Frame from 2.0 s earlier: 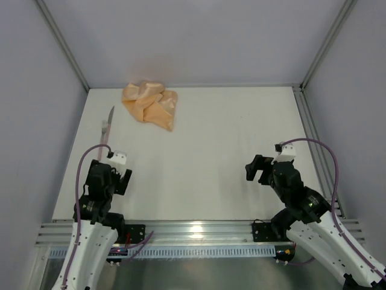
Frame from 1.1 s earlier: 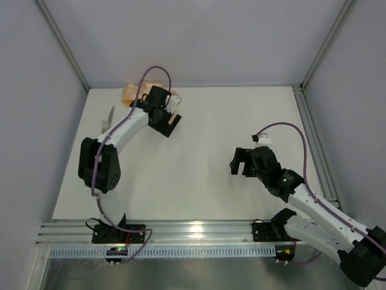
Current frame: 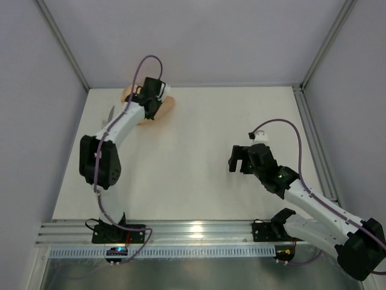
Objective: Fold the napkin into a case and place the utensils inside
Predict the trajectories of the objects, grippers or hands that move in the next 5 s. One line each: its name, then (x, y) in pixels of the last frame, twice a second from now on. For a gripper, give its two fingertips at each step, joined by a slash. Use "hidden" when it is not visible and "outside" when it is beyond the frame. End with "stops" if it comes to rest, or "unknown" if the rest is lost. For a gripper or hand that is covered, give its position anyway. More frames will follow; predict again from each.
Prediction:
peach cloth napkin: (148, 105) (145, 142) (144, 160) (144, 161) (144, 161) (146, 160) (163, 158) (182, 156) (187, 162) (189, 163) (190, 147)
robot's left gripper: (145, 114)/(145, 114) (136, 82)/(136, 82) (194, 158)/(198, 173) (120, 152)/(133, 165) (93, 183)/(110, 196) (107, 191)/(110, 193) (104, 164)/(104, 164) (82, 146)/(82, 146) (92, 137)/(92, 137) (121, 111)/(121, 111) (133, 115)/(133, 115)
robot's right gripper: (230, 161)/(249, 161) (233, 161)/(252, 161) (239, 162)/(259, 164) (217, 161)/(231, 161) (193, 160)/(206, 158) (197, 160)/(197, 160) (206, 141)/(206, 141) (245, 141)/(245, 141) (272, 134)/(272, 134) (234, 107)/(234, 107) (226, 106)/(226, 106)

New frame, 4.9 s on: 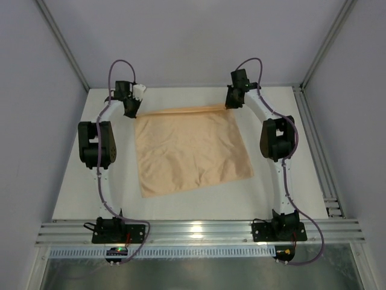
peach cloth napkin: (191, 149) (189, 141) (188, 141) (188, 140) (187, 142) (187, 147) (185, 157) stops
robot's left gripper: (134, 115)/(134, 115) (132, 103)/(133, 103) (120, 106)/(136, 110) (132, 166)/(143, 183) (139, 174)/(146, 192) (140, 176)/(143, 187) (134, 191)/(134, 194) (133, 160)/(139, 179) (139, 142)/(147, 150) (140, 138)/(148, 145) (140, 137)/(149, 145)
robot's right gripper: (228, 108)/(228, 108) (223, 97)/(228, 101) (242, 89)/(258, 98) (243, 158)/(261, 162) (249, 163)/(249, 163) (248, 176)/(248, 176) (242, 191)/(243, 191) (229, 148)/(244, 150) (221, 128)/(225, 130) (220, 124)/(228, 127) (221, 116)/(226, 120)

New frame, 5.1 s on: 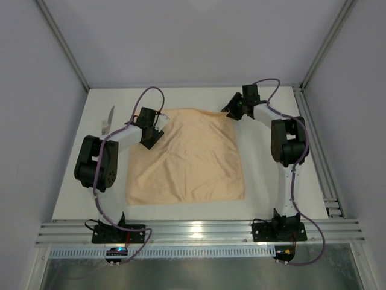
robot's left gripper: (140, 137)/(149, 145) (140, 136)/(151, 145) (124, 147)/(136, 158) (119, 180)/(127, 190) (126, 192)/(128, 206) (126, 182)/(129, 195) (124, 179)/(126, 196) (125, 185)/(129, 201) (133, 193)/(133, 205) (128, 194)/(125, 207) (133, 198)/(129, 210)
robot's right gripper: (222, 112)/(226, 116) (225, 104)/(231, 109) (235, 150)/(246, 153) (239, 179)/(251, 181) (242, 191)/(248, 192) (240, 190)/(244, 191) (237, 182)/(246, 183) (239, 185)/(248, 187) (239, 192)/(248, 193) (237, 194)/(245, 196) (237, 197)/(245, 198)

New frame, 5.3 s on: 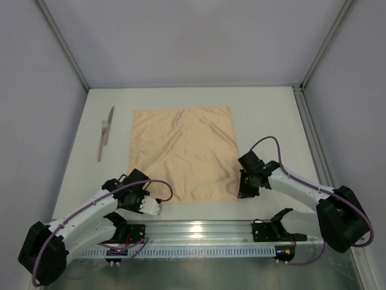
peach cloth napkin: (184, 156) (184, 155) (186, 156) (192, 161) (194, 156) (194, 148) (194, 144) (194, 143) (194, 143) (194, 143) (193, 148)
robot's left gripper: (130, 195)/(128, 203) (132, 193)/(132, 193) (129, 189)/(129, 189) (128, 189)/(128, 189) (133, 158)/(133, 158) (141, 129)/(141, 129) (145, 126)/(145, 126) (146, 123)/(146, 123) (147, 123)/(147, 123) (147, 124)/(147, 124) (145, 131)/(145, 131)
robot's right gripper: (239, 196)/(240, 197) (237, 188)/(237, 188) (243, 187)/(243, 187) (248, 196)/(248, 196) (249, 174)/(249, 174) (243, 142)/(243, 142) (240, 138)/(240, 138) (238, 131)/(242, 135) (241, 119)/(248, 122) (241, 127)/(248, 129) (243, 132)/(243, 132)

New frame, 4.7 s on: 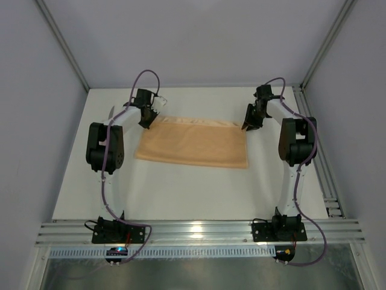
peach cloth napkin: (194, 143) (192, 154) (191, 162) stops
robot's left gripper: (146, 126)/(146, 126) (143, 139)/(143, 139) (140, 149)/(140, 149) (140, 147)/(140, 147) stops
robot's right gripper: (242, 129)/(246, 131) (241, 139)/(241, 139) (244, 146)/(246, 147) (239, 143)/(243, 144) (239, 144)/(243, 145) (241, 146)/(241, 146) (239, 146)/(242, 147) (238, 148)/(243, 149) (238, 147)/(240, 148) (241, 148)/(241, 148) (244, 147)/(244, 147)

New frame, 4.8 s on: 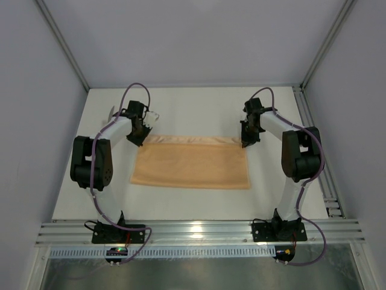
peach cloth napkin: (192, 163) (192, 163) (192, 163) (193, 161) (194, 158) (194, 157) (194, 157) (194, 155) (195, 152) stops
robot's left gripper: (140, 146)/(140, 146) (141, 146)/(141, 146) (141, 146)/(141, 146) (141, 145)/(141, 145) (142, 137)/(142, 137) (143, 139)/(143, 139) (144, 140)/(144, 140) (144, 136)/(144, 136) (145, 134)/(145, 134) stops
robot's right gripper: (244, 147)/(244, 147) (243, 147)/(244, 147) (241, 146)/(243, 146) (245, 145)/(245, 145) (246, 138)/(246, 138) (245, 137)/(245, 137) (245, 140)/(245, 140) (245, 136)/(245, 136) stops

